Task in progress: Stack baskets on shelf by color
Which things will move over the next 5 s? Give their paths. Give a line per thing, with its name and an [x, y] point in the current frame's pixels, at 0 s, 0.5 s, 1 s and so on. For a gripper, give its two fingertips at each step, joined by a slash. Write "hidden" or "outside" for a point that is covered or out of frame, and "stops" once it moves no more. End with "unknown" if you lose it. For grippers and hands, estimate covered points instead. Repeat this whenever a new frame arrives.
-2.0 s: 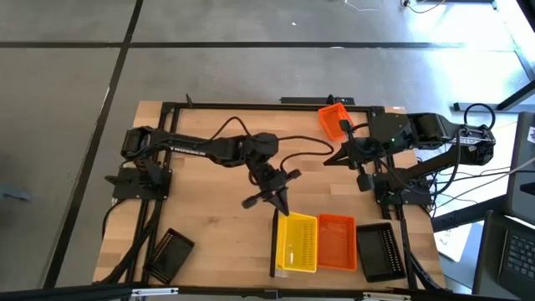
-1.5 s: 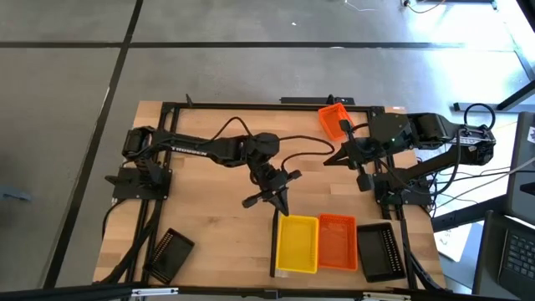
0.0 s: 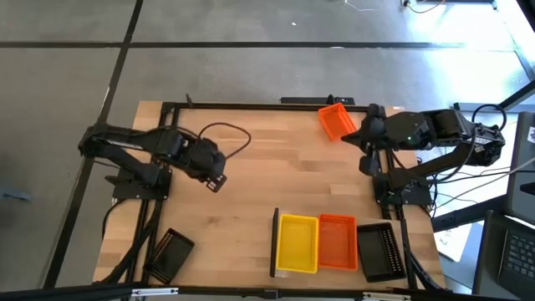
robot's left gripper: [210, 173]/[210, 173] [202, 191]/[202, 191] [194, 213]/[196, 214] [189, 238]/[192, 240] [187, 255]/[190, 258] [186, 256]/[189, 259] [183, 253]/[186, 256] [182, 253]/[185, 255] [182, 249]/[185, 252] [170, 245]/[173, 247] [169, 253]/[173, 254]
robot's right gripper: [341, 139]/[341, 139] [337, 159]/[337, 159] [335, 159]/[335, 159] stops

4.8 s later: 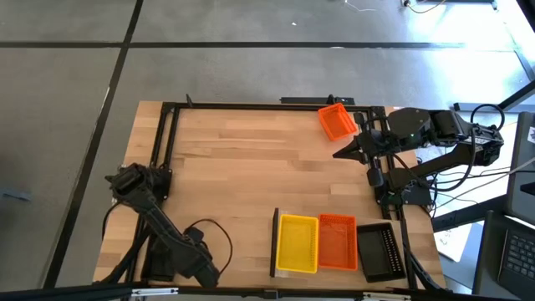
black plastic basket: [160, 258] [160, 258] [160, 258] [160, 258] [160, 258] [161, 258] [161, 256] [181, 235] [207, 199] [220, 163] [236, 147]
robot's left gripper: [170, 251]/[174, 253] [173, 255]/[177, 257] [173, 256]/[177, 257] [170, 256]/[174, 257] [170, 255]/[174, 256] [173, 257]/[176, 258] [172, 256]/[174, 256] [182, 245]/[182, 245] [200, 211]/[200, 211] [217, 173]/[217, 173] [242, 158]/[242, 158]

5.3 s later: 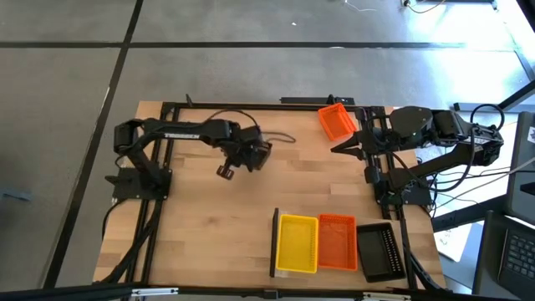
black plastic basket: [249, 150] [251, 156] [253, 160] [253, 160] [253, 161] [253, 161] [253, 161] [253, 161] [253, 161] [254, 160] [257, 157]
robot's left gripper: [242, 163]/[242, 163] [242, 170]/[242, 170] [243, 169]/[242, 170] [245, 166]/[243, 168] [247, 148]/[247, 151] [233, 134]/[233, 137] [228, 133]/[228, 136] stops
robot's right gripper: [331, 151]/[331, 151] [330, 150]/[330, 150] [330, 150]/[330, 150] [330, 150]/[330, 150] [328, 143]/[328, 143] [296, 137]/[296, 137] [280, 147]/[281, 145] [267, 152]/[270, 149] [263, 153]/[267, 149] [264, 152]/[268, 148] [266, 160]/[269, 157]

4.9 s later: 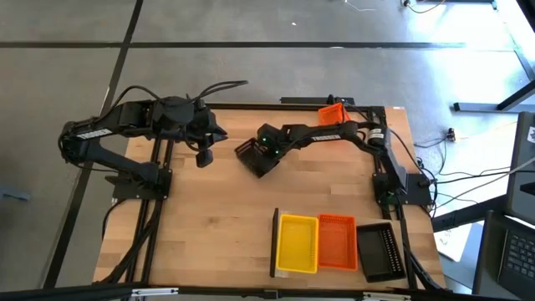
black plastic basket: [257, 157] [257, 157] [279, 145] [305, 134] [343, 156] [384, 186] [406, 212] [400, 218] [404, 222] [401, 234] [398, 245]
robot's left gripper: [228, 134]/[228, 137] [228, 134]/[228, 137] [225, 135]/[226, 138] [226, 135]/[226, 138] [226, 135]/[227, 138] [228, 130]/[229, 133] [233, 129]/[234, 132] [240, 137]/[240, 140] stops
robot's right gripper: [265, 159]/[269, 155] [267, 156]/[268, 156] [278, 145]/[278, 145] [319, 130]/[319, 130] [347, 138]/[347, 138] [380, 178]/[380, 178] [387, 199]/[387, 199] [380, 202]/[380, 202] [380, 210]/[380, 210] [375, 224]/[375, 224] [376, 240]/[376, 240]

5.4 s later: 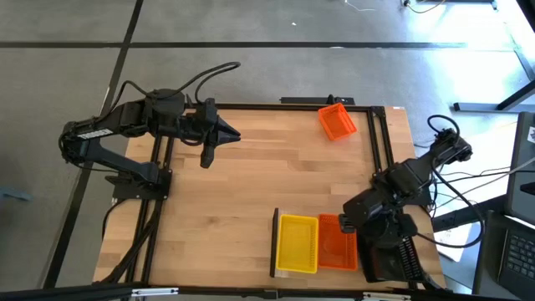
black plastic basket: [396, 254] [393, 255] [391, 255] [387, 255] [381, 256] stops
robot's right gripper: [371, 247]/[371, 247] [370, 247]/[369, 247] [371, 250]/[366, 249] [372, 249]/[367, 248] [373, 245]/[370, 245] [375, 240]/[371, 239] [368, 242]/[365, 241] [357, 227]/[354, 225] [334, 178]/[333, 175] [326, 137]/[326, 135] [323, 133]/[323, 131]

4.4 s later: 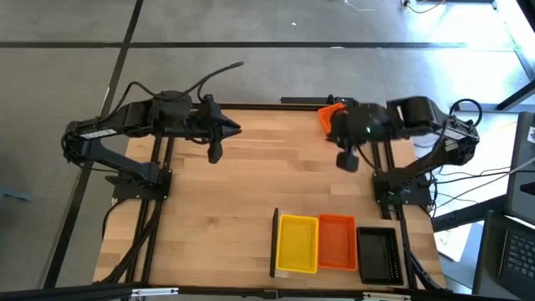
robot's left gripper: [241, 127]/[242, 130] [245, 125]/[246, 127] [255, 129]/[255, 132] stops
robot's right gripper: [326, 141]/[327, 139] [322, 134]/[323, 132] [324, 123]/[326, 122] [330, 131]/[332, 130] [323, 134]/[324, 133] [324, 132]/[325, 132] [325, 130]/[330, 128] [326, 134]/[331, 132] [327, 134]/[332, 132] stops

